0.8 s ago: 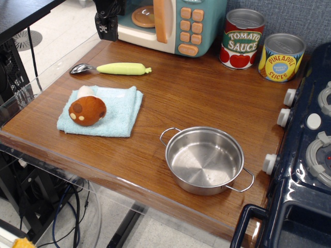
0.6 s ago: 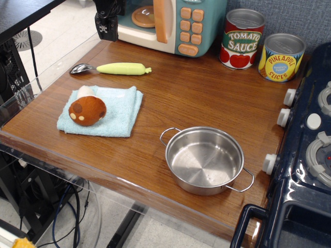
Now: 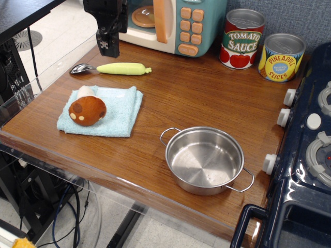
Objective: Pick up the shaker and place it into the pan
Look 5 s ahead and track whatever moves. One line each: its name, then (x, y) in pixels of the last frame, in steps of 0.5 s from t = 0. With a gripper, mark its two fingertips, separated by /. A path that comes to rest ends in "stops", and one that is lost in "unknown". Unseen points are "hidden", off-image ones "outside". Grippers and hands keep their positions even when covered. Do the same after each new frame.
brown and white plush mushroom: (87, 107) (87, 107) (87, 107) (90, 109) (93, 110) (99, 108) (135, 124) (171, 139) (207, 154) (208, 160) (208, 161)
black robot gripper: (110, 56)/(123, 32) (88, 72)/(101, 47) (72, 103)/(87, 79) (72, 121)/(87, 97) (79, 119)/(89, 101) (85, 117)/(96, 100) (121, 132)/(132, 114) (156, 147)/(169, 128) (191, 161)/(205, 142) (189, 161)/(207, 140) (181, 153)/(207, 129)

